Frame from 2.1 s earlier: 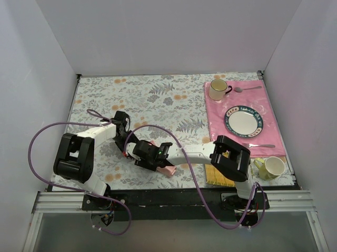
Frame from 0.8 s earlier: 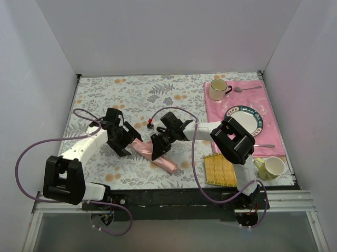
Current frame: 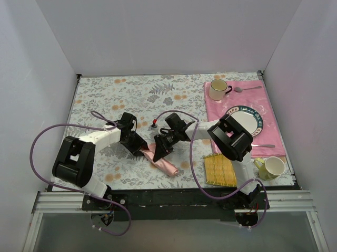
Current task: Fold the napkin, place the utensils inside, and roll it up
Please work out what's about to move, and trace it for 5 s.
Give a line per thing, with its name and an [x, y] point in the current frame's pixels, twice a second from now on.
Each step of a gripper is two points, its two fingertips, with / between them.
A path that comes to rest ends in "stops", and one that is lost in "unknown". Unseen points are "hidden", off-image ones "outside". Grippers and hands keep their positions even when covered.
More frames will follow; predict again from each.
rolled pink napkin: [158, 160] [156, 164] [153, 165] [154, 165] [155, 162] [156, 158] [158, 155] [160, 154] stops
robot's left gripper: [143, 154]/[147, 149] [143, 152]/[146, 149] [144, 153]/[146, 150] [144, 155]/[146, 152] [144, 155]/[146, 152] [137, 152]/[146, 144] [127, 142]/[139, 133] [142, 145]/[149, 137] [145, 143]/[152, 135] [146, 143]/[153, 135] [146, 134]/[153, 126]
robot's right gripper: [154, 161]/[155, 160] [157, 156]/[161, 151] [148, 165]/[154, 154] [147, 168]/[153, 157] [152, 162]/[154, 160] [154, 160]/[155, 158] [156, 157]/[157, 157] [158, 158]/[159, 157] [161, 155]/[164, 153] [171, 156]/[175, 153] [172, 154]/[176, 150]

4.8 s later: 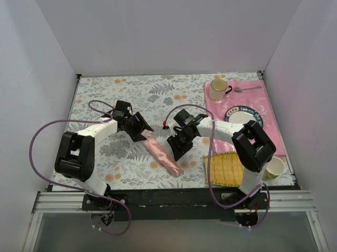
robot's left gripper: [146, 138]/[153, 131] [147, 137]/[154, 128] [144, 134]/[153, 124] [132, 133]/[140, 119] [126, 139]/[132, 124] [125, 141]/[132, 127] [130, 140]/[137, 125] [144, 141]/[149, 128] [150, 143]/[156, 132] [156, 148]/[160, 140] [153, 141]/[158, 137]
robot's right gripper: [175, 159]/[180, 156] [168, 162]/[173, 157] [174, 165]/[179, 159] [156, 157]/[165, 144] [159, 161]/[166, 150] [165, 156]/[168, 152] [167, 151]/[168, 150] [167, 151]/[168, 150] [168, 152]/[168, 151] [164, 153]/[165, 152] [161, 151]/[162, 151]

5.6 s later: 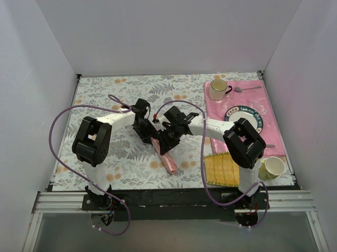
robot's left gripper: [153, 143]/[157, 139] [153, 143]/[158, 139] [153, 143]/[158, 139] [153, 142]/[158, 138] [147, 140]/[156, 132] [146, 124]/[150, 118] [154, 129]/[156, 127] [155, 122]/[156, 119] [148, 120]/[151, 116] stops
robot's right gripper: [161, 154]/[165, 151] [157, 148]/[161, 145] [167, 165]/[168, 164] [158, 154]/[158, 153] [161, 155]/[161, 155] [159, 152]/[159, 152] [159, 148]/[159, 148] [160, 149]/[160, 149] [151, 141]/[151, 141] [149, 140]/[149, 140] [148, 138]/[148, 138]

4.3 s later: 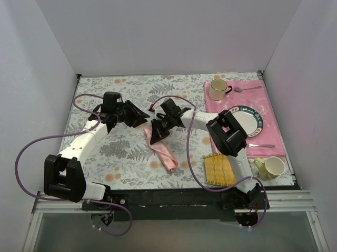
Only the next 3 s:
robot's left gripper: [147, 120]/[149, 116] [147, 122]/[149, 117] [147, 123]/[149, 119] [148, 127]/[151, 123] [150, 152]/[154, 148] [150, 146]/[155, 142] [143, 95]/[155, 86]
robot's right gripper: [151, 143]/[151, 143] [147, 137]/[147, 137] [147, 133]/[147, 133] [161, 127]/[164, 127] [174, 148]/[181, 146] [177, 148]/[184, 146] [199, 125]/[215, 121]

